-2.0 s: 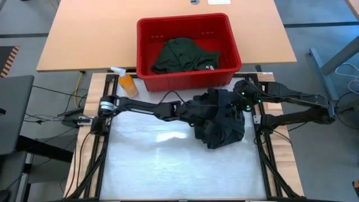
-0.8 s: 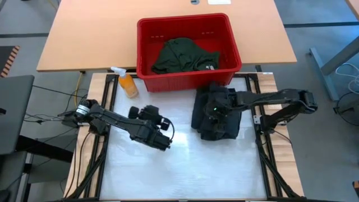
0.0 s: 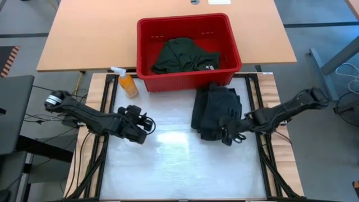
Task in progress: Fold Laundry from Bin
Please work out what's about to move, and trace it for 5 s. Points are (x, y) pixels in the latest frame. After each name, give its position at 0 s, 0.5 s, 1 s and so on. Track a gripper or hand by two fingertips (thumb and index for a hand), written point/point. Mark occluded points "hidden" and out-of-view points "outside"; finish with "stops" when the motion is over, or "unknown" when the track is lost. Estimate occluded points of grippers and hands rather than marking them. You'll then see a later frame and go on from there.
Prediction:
dark green shirt: (184, 58) (184, 58) (184, 58) (184, 58) (184, 58) (184, 58) (184, 58) (179, 61) (171, 57) (182, 76) (193, 149)
left gripper: (146, 117)/(142, 122) (151, 117)/(148, 124) (152, 117)/(150, 125) (153, 118)/(151, 127) (160, 120)/(162, 127) (166, 126)/(168, 133) (168, 128)/(169, 135) (168, 128)/(169, 134) (168, 127)/(169, 133) (162, 130)/(164, 136) (148, 143)/(150, 151)
right gripper: (219, 127)/(220, 130) (211, 119)/(213, 123) (211, 114)/(215, 117) (213, 109)/(217, 112) (210, 94)/(216, 97) (195, 63)/(200, 69) (182, 57)/(187, 64) (178, 64)/(180, 66) (173, 44)/(174, 47) (182, 56)/(183, 59) (206, 119)/(208, 121)
human hand: outside outside outside outside outside (201, 188)/(206, 183) (192, 178)/(197, 173) (190, 179)/(194, 173) (187, 186)/(192, 180) outside outside

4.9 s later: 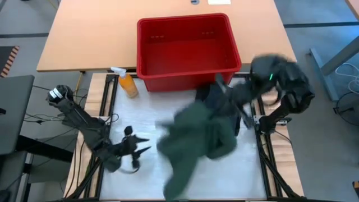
dark green shirt: (194, 146) (186, 160) (179, 173) (178, 176) (178, 175) (179, 175) (180, 176) (179, 175) stops
left gripper: (149, 140)/(151, 147) (145, 158)/(146, 165) (141, 175)/(140, 184) (146, 177)/(145, 189) (157, 174)/(156, 188) (163, 167)/(161, 181) (166, 167)/(165, 171) (161, 160)/(161, 163) (157, 153)/(158, 155) stops
right gripper: (211, 114)/(213, 116) (188, 140)/(190, 143) (166, 166)/(167, 169) (166, 169)/(168, 175) (175, 163)/(177, 175) (205, 168)/(208, 155) (201, 185)/(200, 169) (194, 177)/(193, 165) (188, 169)/(188, 160) (185, 161)/(186, 155) (182, 155)/(182, 153)

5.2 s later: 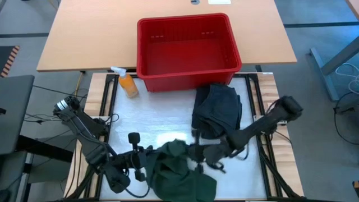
dark green shirt: (177, 174) (174, 127) (168, 130) (164, 137) (164, 144) (164, 145) (163, 143) (163, 142) (163, 142) (163, 142) (159, 139)
left gripper: (158, 151)/(158, 154) (134, 106)/(135, 109) (141, 124)/(142, 127) (150, 153)/(150, 156) (150, 172)/(150, 174) (144, 168)/(144, 171) (137, 161)/(137, 164) (139, 160)/(139, 168) (150, 161)/(150, 171) (154, 165)/(154, 170) (146, 159)/(146, 162)
right gripper: (181, 151)/(181, 149) (192, 85)/(193, 82) (193, 115)/(193, 112) (188, 149)/(187, 147) (183, 165)/(181, 161) (187, 167)/(185, 160) (191, 165)/(190, 158) (191, 165)/(189, 157) (187, 159)/(186, 152) (185, 153)/(185, 149) (185, 151)/(185, 149)

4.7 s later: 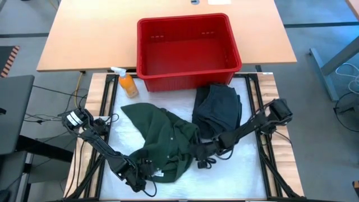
dark green shirt: (163, 142) (156, 136) (160, 140) (158, 145) (158, 145) (159, 144) (164, 143) (176, 144) (176, 146) stops
left gripper: (153, 167)/(153, 169) (141, 154)/(141, 157) (134, 155)/(134, 158) (128, 153)/(129, 155) (128, 153)/(129, 155) (128, 153)/(129, 155) (129, 150)/(129, 152) (134, 144)/(134, 147) (134, 147)/(136, 152) (140, 157)/(142, 167) (158, 165)/(160, 176)
right gripper: (185, 151)/(185, 149) (186, 151)/(186, 149) (189, 159)/(189, 157) (188, 178)/(187, 164) (192, 172)/(191, 164) (195, 165)/(195, 162) (202, 152)/(203, 150) (218, 140)/(219, 138) (216, 150)/(216, 148) (214, 152)/(214, 148) (212, 153)/(212, 147)

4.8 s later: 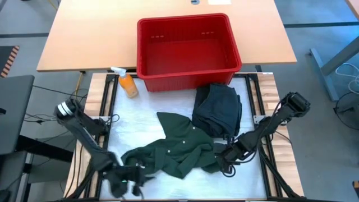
dark green shirt: (176, 148) (176, 148) (176, 148) (176, 147) (172, 145) (157, 142) (157, 138) stops
left gripper: (153, 166)/(154, 177) (166, 164)/(169, 173) (174, 164)/(178, 171) (169, 161)/(170, 164) (149, 145)/(150, 147) (125, 127)/(126, 129) (129, 118)/(130, 120) (133, 112)/(133, 114) (136, 113)/(136, 115) stops
right gripper: (212, 153)/(212, 147) (211, 153)/(211, 146) (210, 153)/(210, 146) (210, 152)/(210, 149) (205, 144)/(205, 141) (194, 125)/(194, 122) (195, 108)/(194, 102) (197, 116)/(197, 108) (198, 143)/(200, 134) (196, 143)/(198, 134) (194, 144)/(196, 135)

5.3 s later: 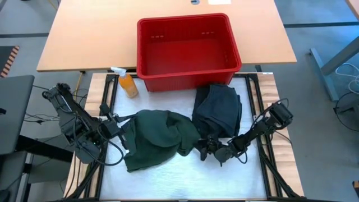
dark green shirt: (158, 139) (158, 139) (173, 131) (175, 129) (178, 127) (189, 123) (186, 120) (184, 117) (187, 141) (184, 169) (175, 184)
left gripper: (136, 114)/(137, 116) (136, 114)/(137, 116) (118, 113)/(119, 116) (119, 134)/(120, 137) (120, 155)/(120, 158) (129, 131)/(129, 134) (122, 115)/(123, 118) (122, 110)/(123, 113) (122, 150)/(123, 153) (114, 173)/(114, 176) (102, 161)/(102, 164)
right gripper: (192, 144)/(195, 137) (190, 144)/(191, 141) (232, 114)/(232, 112) (240, 121)/(240, 118) (248, 127)/(248, 124) (248, 112)/(248, 110) (247, 106)/(247, 104) (241, 92)/(242, 90) (242, 122)/(242, 119) (244, 151)/(244, 148) (245, 158)/(245, 155)

